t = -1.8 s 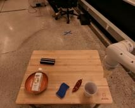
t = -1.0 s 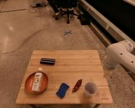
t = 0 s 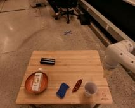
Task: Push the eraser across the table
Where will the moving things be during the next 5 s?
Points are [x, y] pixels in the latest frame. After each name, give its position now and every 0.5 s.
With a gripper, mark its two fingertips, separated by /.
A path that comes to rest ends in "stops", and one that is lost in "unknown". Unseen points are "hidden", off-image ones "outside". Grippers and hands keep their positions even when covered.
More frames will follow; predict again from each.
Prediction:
robot's right gripper: [104, 76]/[100, 64] [104, 76]/[100, 64] [104, 76]/[100, 64] [91, 70]/[87, 58] [80, 67]/[75, 56] [71, 68]/[65, 58] [70, 69]/[64, 59] [70, 69]/[64, 58] [64, 62]/[57, 52] [56, 57]/[49, 49] [50, 56]/[43, 48]

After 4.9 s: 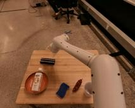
black eraser with white stripes: [48, 61] [48, 61] [48, 61] [48, 61] [48, 61] [48, 61] [50, 62] [55, 63] [60, 64] [64, 65] [67, 66]
robot's right gripper: [51, 56]/[44, 48] [44, 55]/[36, 48] [39, 57]/[31, 50] [36, 58]/[28, 52] [37, 59]/[28, 53] [39, 59]/[30, 54] [42, 60]/[34, 55] [47, 60]/[39, 55] [52, 61]/[45, 55] [56, 62]/[49, 56] [59, 63]/[51, 57]

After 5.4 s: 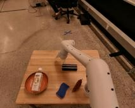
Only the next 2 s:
black eraser with white stripes: [70, 67] [70, 67] [70, 68] [71, 69] [72, 70]
robot's right gripper: [61, 64]/[54, 58] [65, 65]/[58, 59] [69, 66]/[63, 59] [72, 68]/[66, 61] [72, 66]/[66, 59]

